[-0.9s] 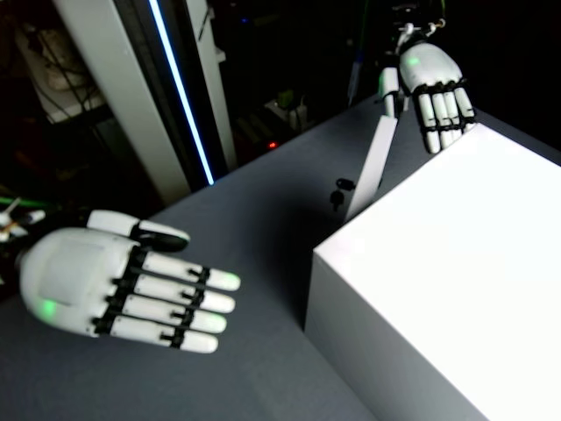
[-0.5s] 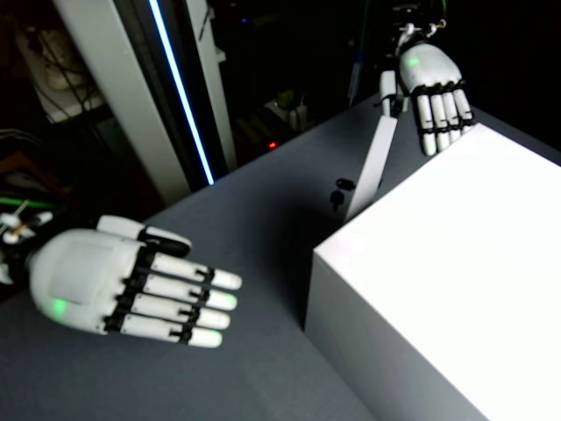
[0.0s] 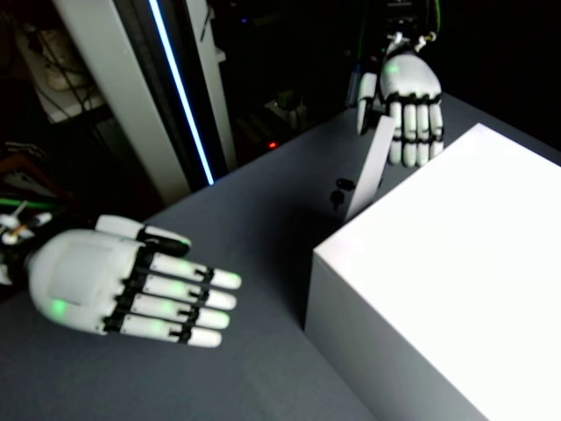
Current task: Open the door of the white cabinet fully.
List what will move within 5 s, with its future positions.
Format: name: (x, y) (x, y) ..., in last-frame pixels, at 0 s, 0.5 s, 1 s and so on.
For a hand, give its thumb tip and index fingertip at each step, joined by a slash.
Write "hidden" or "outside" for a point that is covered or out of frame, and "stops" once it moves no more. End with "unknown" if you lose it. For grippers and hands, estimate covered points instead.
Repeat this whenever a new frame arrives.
white cabinet door: (363, 198) (363, 198) (362, 198) (351, 198) (322, 199) (299, 206) (272, 222) (252, 239) (243, 248) stops
left robot hand: (190, 245)/(240, 282) (189, 248)/(240, 284) (189, 249)/(240, 285) (189, 249)/(239, 286) (189, 249)/(239, 286) (189, 250)/(238, 288) (189, 252)/(238, 290) (191, 255)/(239, 291) (193, 259)/(239, 294) (178, 262)/(220, 303) (153, 265)/(189, 316)
right robot hand: (360, 133)/(394, 164) (359, 145)/(391, 175) (357, 147)/(387, 177) (345, 146)/(372, 177) (327, 149)/(342, 182) (304, 155)/(316, 193) (285, 158)/(282, 193) (270, 160)/(249, 194) (257, 169)/(237, 205) (288, 161)/(288, 191) (349, 137)/(374, 156)

